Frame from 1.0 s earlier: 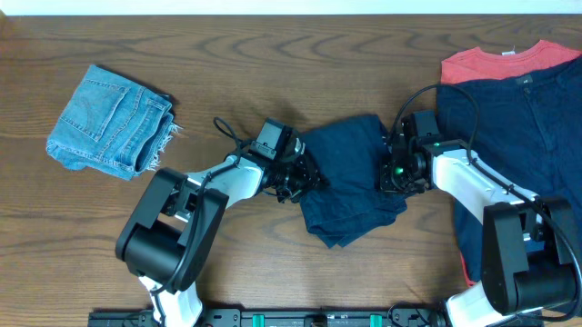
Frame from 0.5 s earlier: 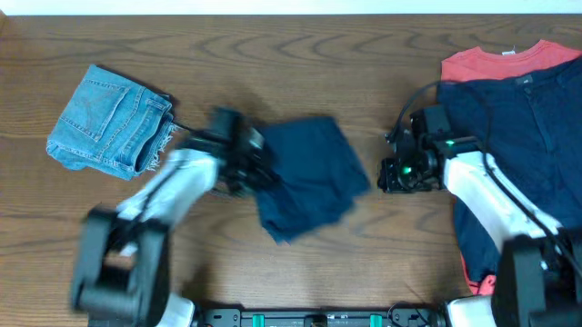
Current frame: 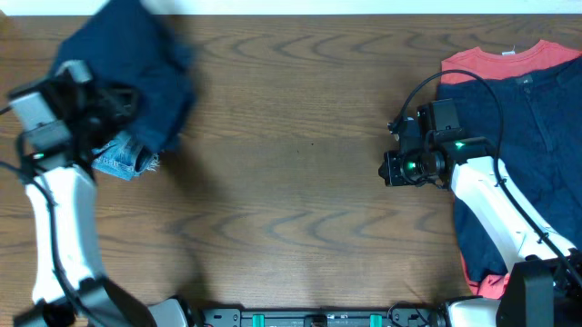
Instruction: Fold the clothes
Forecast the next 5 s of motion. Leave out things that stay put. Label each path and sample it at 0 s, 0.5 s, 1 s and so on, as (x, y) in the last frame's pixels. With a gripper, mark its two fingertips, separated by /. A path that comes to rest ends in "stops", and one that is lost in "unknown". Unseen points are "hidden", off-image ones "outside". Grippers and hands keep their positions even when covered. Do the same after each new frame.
folded navy shorts: (127, 74) (113, 118) (112, 119) stops
robot's left gripper: (124, 93)/(125, 92) (85, 180)/(96, 144) (46, 150)/(75, 119) (191, 101)/(242, 115) (212, 109)/(260, 128) stops
robot's right gripper: (381, 171)/(383, 171) (380, 171)/(383, 171) (385, 154)/(392, 154) (489, 102)/(530, 120) (491, 113)/(524, 131) (443, 116)/(487, 127) (438, 136)/(494, 124) (429, 188)/(488, 168) (403, 199)/(452, 179) (401, 195)/(449, 175) (401, 195)/(449, 175)

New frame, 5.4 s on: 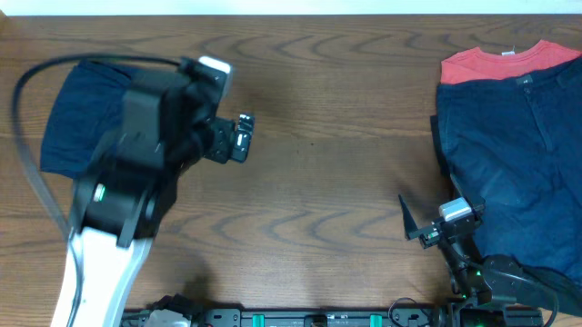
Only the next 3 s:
robot's left gripper: (198, 88)/(252, 108) (150, 148)/(207, 158) (151, 176)/(205, 183) (172, 177)/(220, 185) stops

